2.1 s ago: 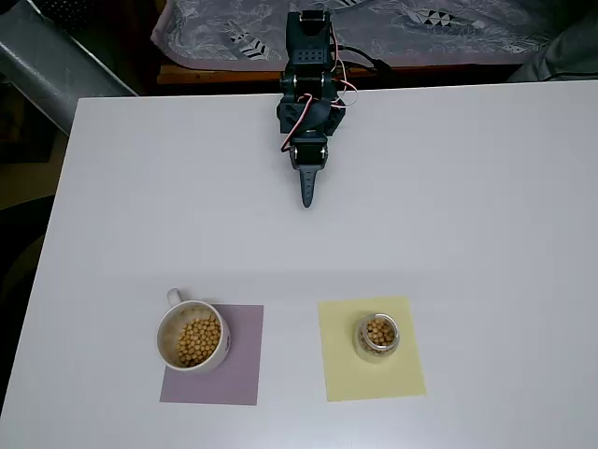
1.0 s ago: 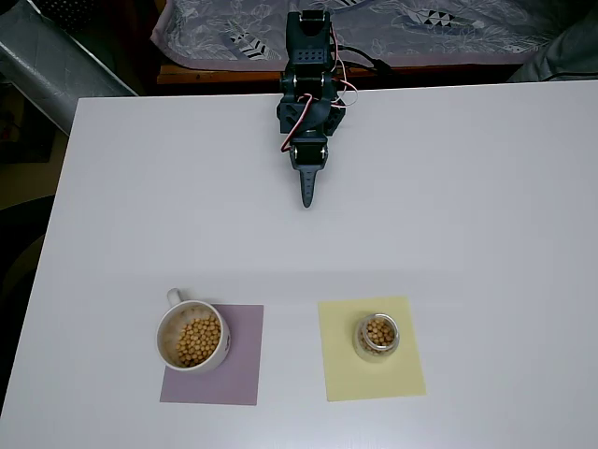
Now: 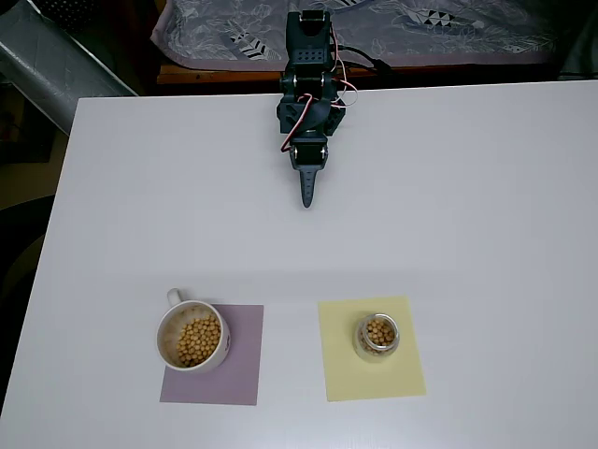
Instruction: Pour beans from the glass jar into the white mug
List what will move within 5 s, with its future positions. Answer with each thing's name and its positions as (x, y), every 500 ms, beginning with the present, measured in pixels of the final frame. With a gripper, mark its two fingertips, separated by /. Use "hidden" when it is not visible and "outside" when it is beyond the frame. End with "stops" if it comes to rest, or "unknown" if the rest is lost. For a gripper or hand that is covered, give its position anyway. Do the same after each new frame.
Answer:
glass jar with beans: (377, 338) (377, 338) (377, 338) (377, 338) (377, 338) (377, 338) (376, 338) (373, 341) (363, 341) (318, 343) (278, 347)
gripper: (306, 209)/(306, 209) (306, 209)/(306, 209) (306, 209)/(306, 209) (297, 204)/(303, 209) (269, 231)/(337, 245) (309, 299)/(387, 298) (326, 344)/(396, 339) (357, 354)/(393, 348) (354, 352)/(391, 345) (305, 350)/(339, 352) (266, 354)/(282, 363)

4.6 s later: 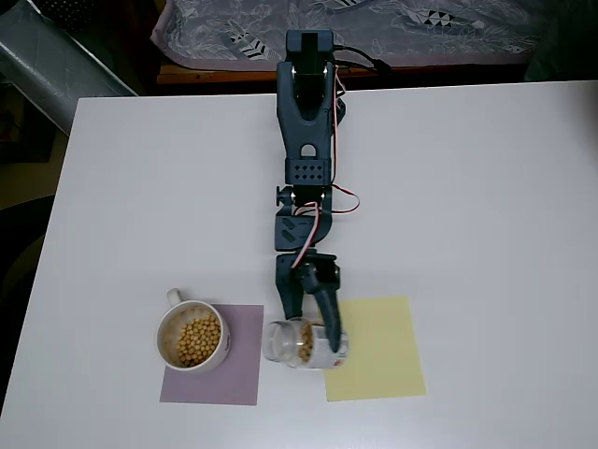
glass jar with beans: (306, 343) (271, 348) (247, 351) (237, 349) (233, 345) (231, 344) (229, 344) (227, 345) (226, 347) stops
gripper: (302, 350)/(332, 354) (259, 353)/(272, 363) (251, 355)/(256, 366) (243, 352)/(238, 362) (244, 348)/(229, 357) (245, 347)/(225, 356) (245, 347)/(222, 355) (244, 352)/(216, 359) stops

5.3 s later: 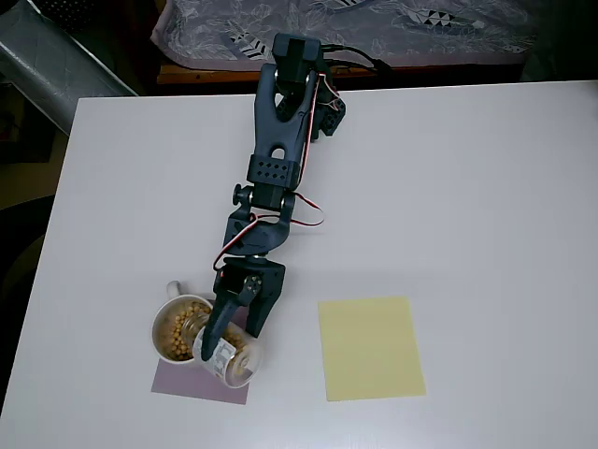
glass jar with beans: (222, 351) (231, 353) (294, 328) (346, 274) (377, 315) (383, 329) (385, 336) stops
gripper: (245, 356)/(214, 362) (247, 355)/(235, 369) (282, 334)/(316, 342) (326, 286)/(361, 282) (356, 329)/(390, 323) (363, 344)/(397, 337) (358, 344)/(410, 334) (334, 287)/(413, 269) (293, 217)/(357, 195) (296, 210)/(313, 212) (311, 209)/(311, 209)

